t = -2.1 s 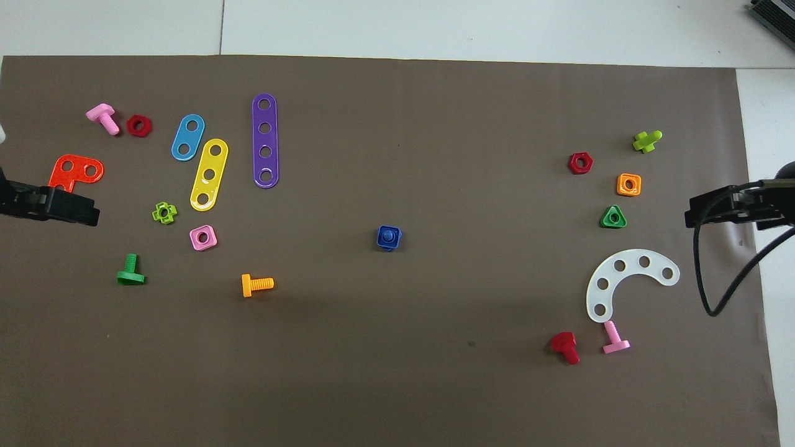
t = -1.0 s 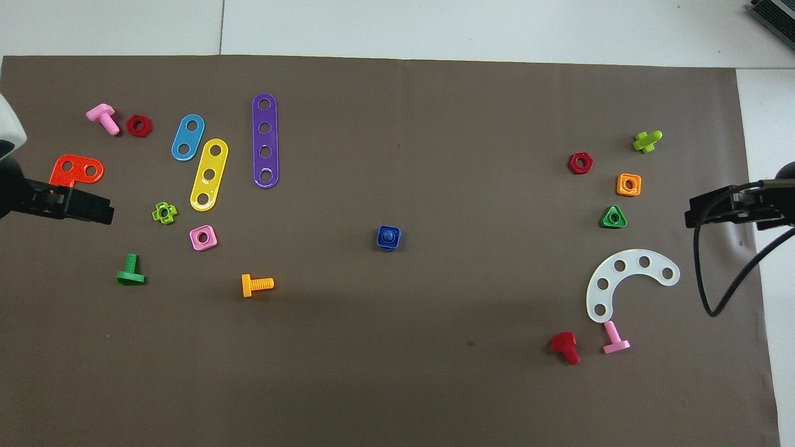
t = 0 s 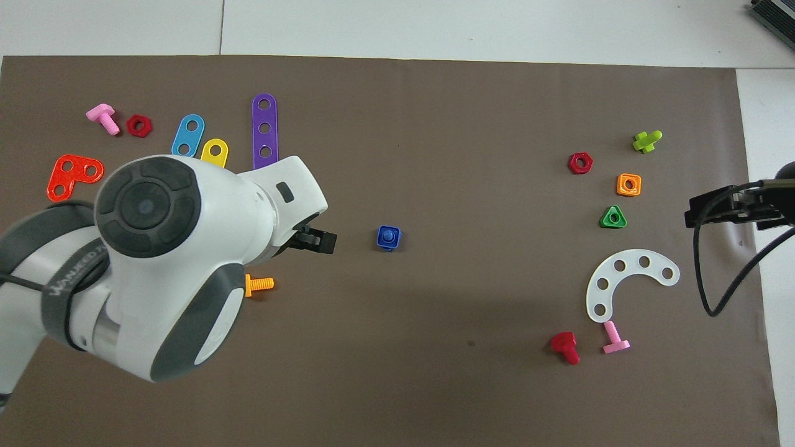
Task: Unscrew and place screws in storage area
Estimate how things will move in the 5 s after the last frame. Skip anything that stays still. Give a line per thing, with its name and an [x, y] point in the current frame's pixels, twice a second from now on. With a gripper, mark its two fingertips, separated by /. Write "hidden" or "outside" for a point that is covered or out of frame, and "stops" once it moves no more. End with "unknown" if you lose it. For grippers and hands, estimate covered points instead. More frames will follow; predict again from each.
blue square nut: [389, 236] [389, 236] [389, 236] [389, 236] [389, 236] hidden hidden hidden hidden hidden [360, 226]
robot's left gripper: [319, 236]/[262, 222] [371, 238]/[323, 226] [388, 233]/[344, 223] [402, 226]/[363, 218] [407, 235]/[372, 228] [407, 239]/[374, 233] [402, 238]/[377, 233] [401, 235]/[380, 230] [402, 230]/[381, 226] [395, 228]/[373, 224] [355, 216]/[332, 213]

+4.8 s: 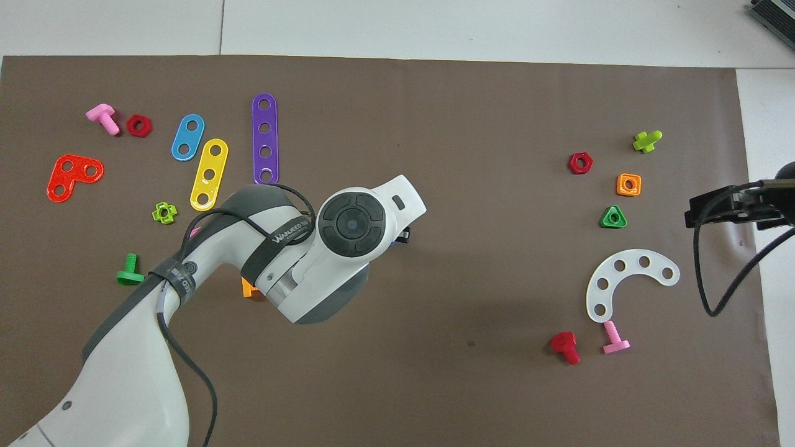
blue square nut: [389, 233] [324, 217] [277, 216] [260, 224] stops
blue screw: hidden [391, 235] [391, 235] [391, 235] hidden hidden hidden hidden hidden hidden [570, 187]
robot's left gripper: [382, 226]/[359, 223] [323, 208]/[300, 206] [279, 210]/[257, 208] [270, 225]/[245, 223] [263, 217]/[217, 209] [219, 197]/[166, 186] [152, 194]/[91, 183] [103, 190]/[38, 181] [84, 196]/[15, 187] [80, 210]/[11, 201] [86, 212]/[16, 201]
robot's right gripper: [759, 221]/[691, 219] [760, 214]/[692, 212] [607, 201]/[546, 203] [459, 211]/[409, 212] [418, 227]/[373, 230] [410, 231]/[378, 234] [405, 234]/[387, 236] [404, 234]/[389, 236] [400, 234]/[391, 235] [435, 194]/[425, 194] [569, 180]/[559, 180]

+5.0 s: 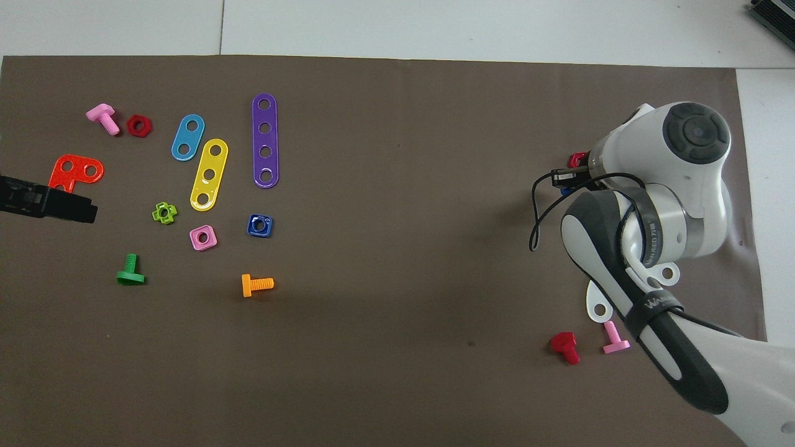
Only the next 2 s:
blue screw: [570, 187] [575, 202] stops
robot's right gripper: [576, 182]/[566, 183] [586, 205]/[577, 206] [617, 182]/[573, 185] [717, 176]/[657, 172] [778, 229]/[707, 218]

